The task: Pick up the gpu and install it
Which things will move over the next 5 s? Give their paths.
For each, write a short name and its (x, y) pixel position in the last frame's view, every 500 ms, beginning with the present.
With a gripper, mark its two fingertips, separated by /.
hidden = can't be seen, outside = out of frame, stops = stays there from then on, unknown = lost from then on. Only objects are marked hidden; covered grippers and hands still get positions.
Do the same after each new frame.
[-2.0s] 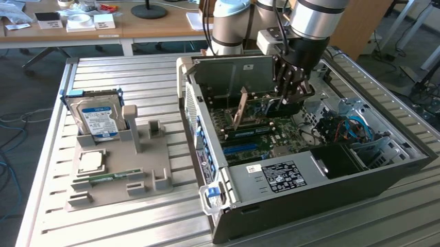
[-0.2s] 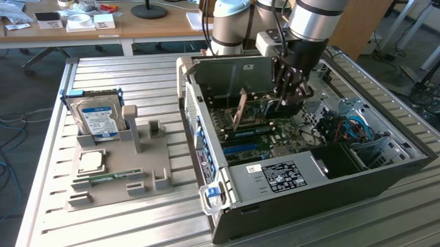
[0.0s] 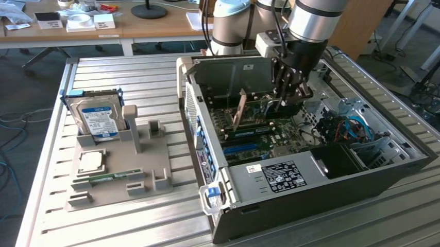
gripper: (277, 104)/(280, 109) (277, 104)/(280, 109) (276, 105)/(280, 110) (276, 106)/(279, 111) (275, 106)/(279, 112) (274, 107)/(278, 112) (275, 108)/(278, 114) (274, 110)/(277, 115) stops

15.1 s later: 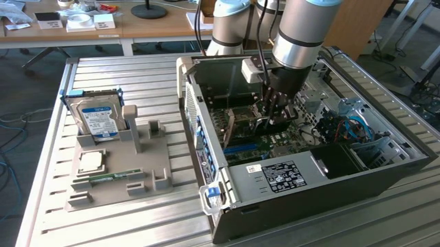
gripper: (266, 121)/(269, 127) (266, 121)/(269, 127) (266, 122)/(269, 127) (265, 123)/(267, 128) (263, 123)/(266, 128) (261, 123)/(264, 129) (260, 125)/(263, 130) stops

